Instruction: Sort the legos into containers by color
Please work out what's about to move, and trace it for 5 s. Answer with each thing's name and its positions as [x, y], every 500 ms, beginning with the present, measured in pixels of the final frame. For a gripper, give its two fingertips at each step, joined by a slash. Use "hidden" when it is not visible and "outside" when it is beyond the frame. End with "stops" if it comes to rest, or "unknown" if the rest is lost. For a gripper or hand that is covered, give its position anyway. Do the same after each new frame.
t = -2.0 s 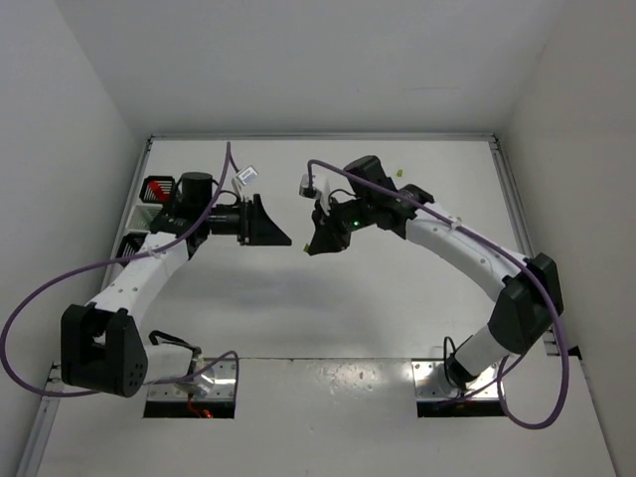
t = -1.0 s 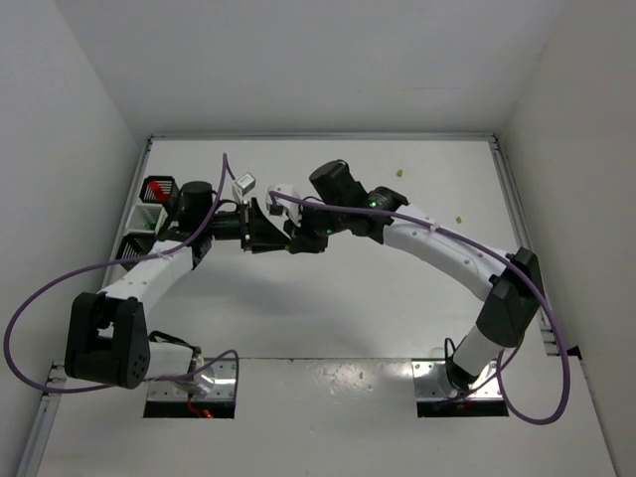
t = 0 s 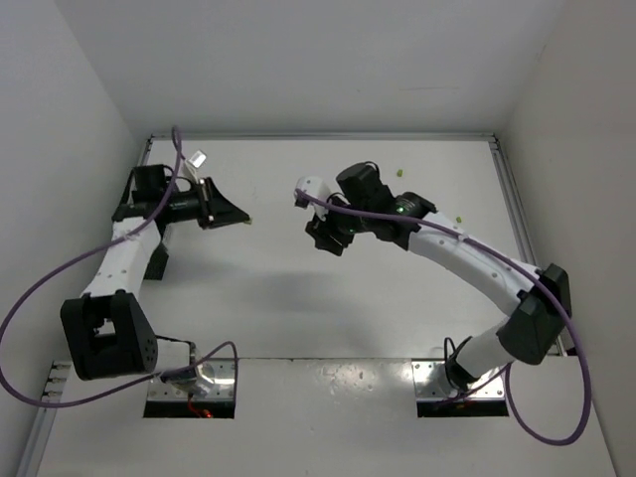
robot's left gripper: [245, 216]/[247, 215] [146, 221]/[151, 221] [125, 238]/[130, 239] [122, 243]/[143, 244] [146, 197]/[173, 199] [208, 155]/[237, 158] [214, 154]/[246, 155] [206, 149]/[240, 151] [207, 154]/[240, 155] [227, 187]/[253, 191] [263, 241]/[273, 237]
robot's right gripper: [318, 243]/[325, 226] [380, 229]/[396, 217] [402, 230]/[420, 222] [420, 231]/[439, 227] [430, 220]/[449, 218] [419, 190]/[434, 189] [393, 179]/[409, 178] [397, 176]/[412, 176] [401, 172]/[407, 172] [390, 197]/[392, 197] [301, 225]/[302, 223]

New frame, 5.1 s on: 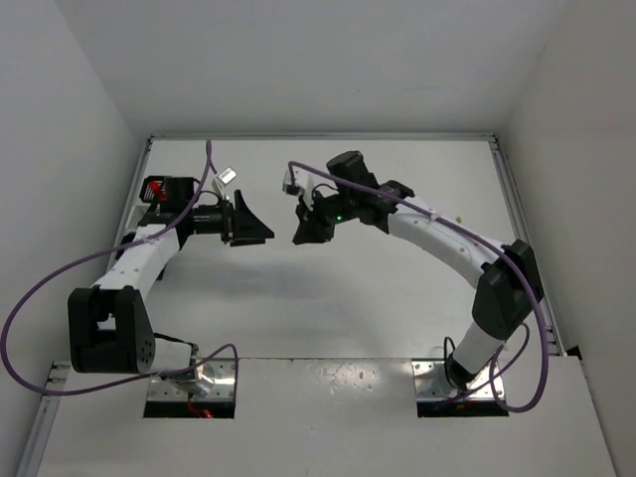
small lime-green lego: hidden hidden hidden hidden hidden hidden [231, 223] [180, 221] hidden hidden hidden
robot's left gripper: [264, 239]/[272, 233] [268, 240]/[273, 234] [273, 244]/[275, 240] [274, 247]/[274, 242] [268, 245]/[267, 239] [265, 243]/[265, 240] [247, 239]/[247, 236] [168, 210]/[171, 209] [119, 227]/[123, 227] [127, 245]/[132, 245] [127, 242]/[146, 241]
robot's right gripper: [295, 239]/[295, 238] [277, 246]/[278, 245] [277, 246]/[278, 244] [277, 248]/[277, 247] [268, 243]/[269, 241] [265, 244]/[266, 242] [259, 242]/[266, 224] [344, 224]/[357, 209] [406, 220]/[423, 212] [437, 227]/[457, 224] [459, 242]/[480, 239]

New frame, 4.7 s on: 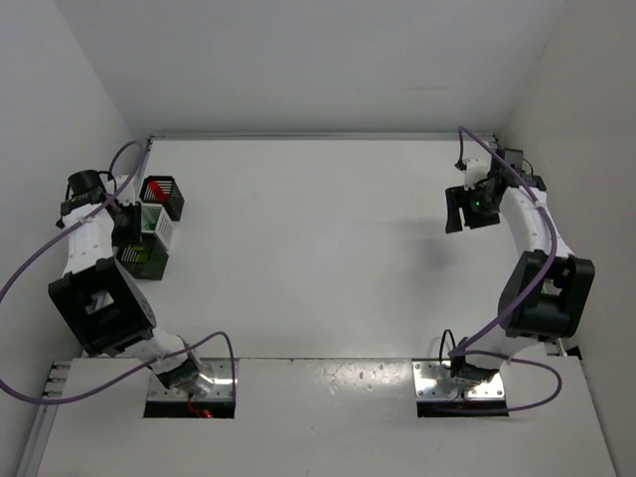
small lime-green lego: hidden hidden [458, 220] hidden hidden hidden hidden [290, 233] hidden hidden hidden
robot's left gripper: [128, 244]/[141, 243] [129, 230]/[149, 230] [156, 203]/[177, 209] [165, 197]/[185, 203] [169, 198]/[189, 203] [174, 198]/[193, 203] [235, 231]/[251, 245] [275, 238]/[289, 253] [278, 233]/[290, 243] [283, 233]/[288, 237] [286, 244]/[290, 248]
robot's right gripper: [449, 230]/[469, 227] [465, 247]/[481, 245] [465, 240]/[479, 237] [462, 231]/[474, 227] [458, 219]/[465, 216] [452, 224]/[452, 224] [338, 236]/[339, 236] [286, 234]/[286, 234] [280, 233]/[281, 233] [280, 236]/[281, 236] [286, 244]/[291, 248]

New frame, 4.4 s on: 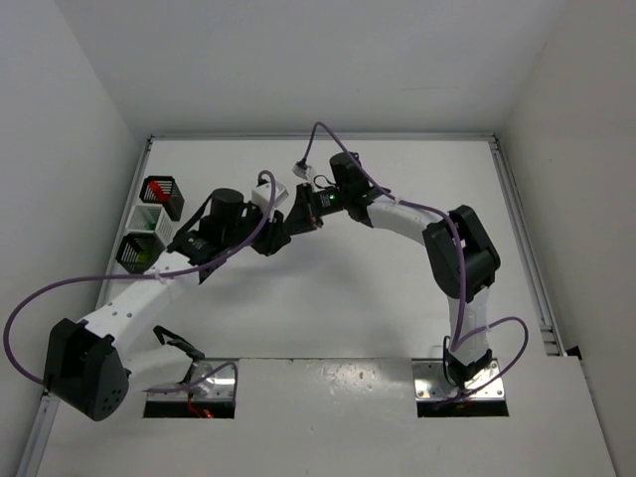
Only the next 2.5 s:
robot's left gripper: [282, 231]/[289, 236] [286, 243]/[290, 247] [241, 236]/[246, 238] [145, 235]/[151, 236] [139, 251]/[144, 251] [121, 245]/[146, 245]
robot's right gripper: [280, 235]/[280, 235] [285, 244]/[289, 247] [317, 219]/[326, 220] [368, 228]/[381, 224] [387, 228]/[400, 225] [389, 230]/[403, 227]

